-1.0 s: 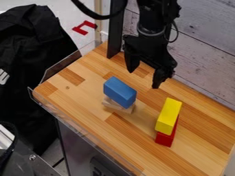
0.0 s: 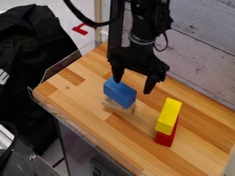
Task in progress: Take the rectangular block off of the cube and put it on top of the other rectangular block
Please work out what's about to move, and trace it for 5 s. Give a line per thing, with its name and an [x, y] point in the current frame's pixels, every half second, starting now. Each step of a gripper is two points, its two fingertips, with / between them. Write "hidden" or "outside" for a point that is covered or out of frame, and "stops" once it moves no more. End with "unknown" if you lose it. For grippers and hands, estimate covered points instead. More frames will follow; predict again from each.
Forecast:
blue rectangular block: [120, 92] [120, 92] [120, 92] [120, 92] [120, 91] [119, 86] [119, 82] [138, 86] [157, 90] [176, 95] [170, 108]
black robot gripper: [117, 82]/[146, 93] [111, 89]/[140, 87] [111, 96]/[136, 86] [116, 98]/[139, 87] [111, 97]/[133, 87] [110, 90]/[131, 84] [108, 84]/[129, 82] [128, 86]/[148, 88] [148, 89]/[168, 95] [168, 91]/[188, 101] [161, 104]/[181, 115]

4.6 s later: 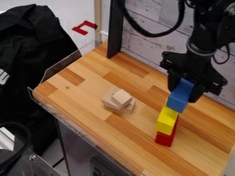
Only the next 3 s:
blue rectangular block: [180, 96] [167, 111] [160, 120] [163, 117] [166, 114] [168, 111] [167, 111]
black robot gripper: [172, 91]/[192, 102] [158, 108]/[178, 118] [151, 115]/[171, 126] [154, 111]/[176, 122] [156, 106]/[180, 119] [157, 100]/[184, 114] [153, 89]/[186, 105]

